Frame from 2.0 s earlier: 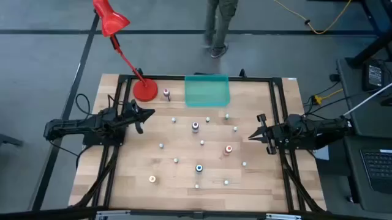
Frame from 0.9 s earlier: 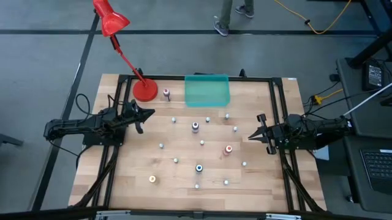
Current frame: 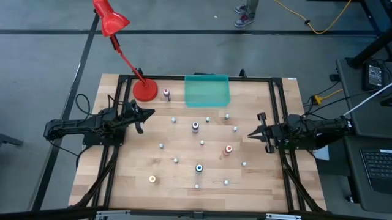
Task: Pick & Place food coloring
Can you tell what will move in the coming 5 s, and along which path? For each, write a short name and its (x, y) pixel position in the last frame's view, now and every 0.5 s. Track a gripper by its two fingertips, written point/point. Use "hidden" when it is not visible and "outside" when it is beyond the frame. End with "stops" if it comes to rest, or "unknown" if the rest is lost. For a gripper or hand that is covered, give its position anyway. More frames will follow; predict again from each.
robot's left gripper: (156, 111)/(156, 111) (156, 111)/(156, 111) (156, 111)/(156, 111) (154, 108)/(154, 109) (160, 103)/(160, 104) (167, 98)/(169, 102) (172, 103)/(176, 109) (170, 111)/(173, 117) (170, 115)/(172, 122) stops
robot's right gripper: (247, 136)/(247, 135) (246, 131)/(246, 130) (246, 131)/(246, 130) (248, 129)/(248, 128) (251, 126)/(251, 125) (256, 117)/(256, 116) (255, 109)/(256, 105) (248, 106)/(251, 100) stops

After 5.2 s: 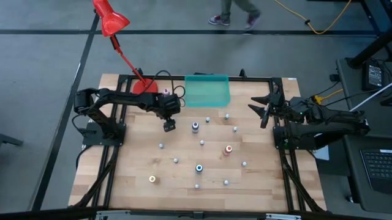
robot's left gripper: (171, 115)/(174, 123) (173, 117)/(175, 125) (174, 118)/(176, 124) (173, 119)/(174, 122) (173, 118)/(174, 122) (177, 117)/(177, 119) (194, 86)/(194, 88) (198, 76)/(199, 78) (195, 86)/(196, 87) stops

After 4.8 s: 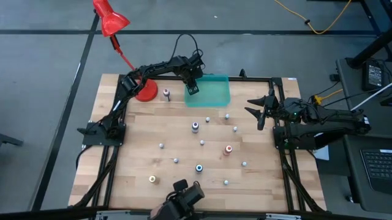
robot's left gripper: (193, 85)/(194, 86) (192, 82)/(193, 84) (192, 81)/(193, 84) (192, 74)/(193, 78) (179, 99)/(180, 104) (162, 124)/(164, 129) (158, 139)/(161, 148) (157, 140)/(161, 149) (162, 142)/(165, 150) (160, 143)/(162, 148) (161, 145)/(162, 147)

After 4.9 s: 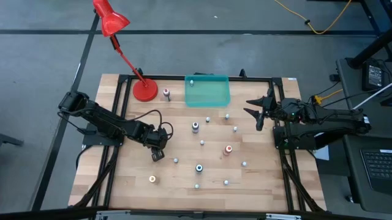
robot's left gripper: (161, 145)/(162, 147) (160, 145)/(162, 149) (163, 144)/(165, 149) (165, 142)/(167, 148) (164, 143)/(165, 148) (164, 144)/(165, 147) (174, 130)/(174, 132) (178, 91)/(178, 92) (192, 75)/(193, 77) (196, 85)/(196, 86) (194, 87)/(194, 88)

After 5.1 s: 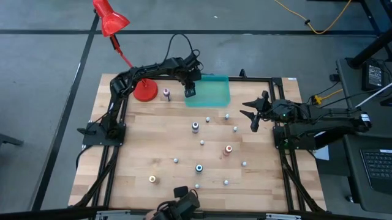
robot's left gripper: (194, 87)/(194, 88) (193, 85)/(193, 86) (193, 87)/(193, 88) (192, 86)/(193, 88) (192, 86)/(193, 88) (191, 86)/(192, 89) (190, 83)/(192, 88) (195, 77)/(196, 83) (192, 83)/(189, 89) (173, 117)/(168, 123) (179, 150)/(177, 155)

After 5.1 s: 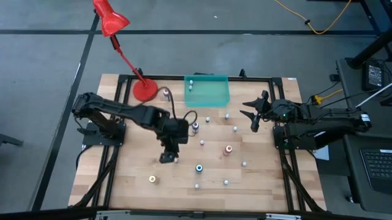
robot's left gripper: (179, 152)/(178, 157) (176, 152)/(178, 159) (174, 156)/(177, 165) (175, 156)/(178, 165) (176, 157)/(178, 164) (176, 159)/(177, 163) (182, 152)/(183, 154) (187, 116)/(188, 118) (184, 87)/(185, 89) (186, 85)/(186, 87) (191, 91)/(192, 93)

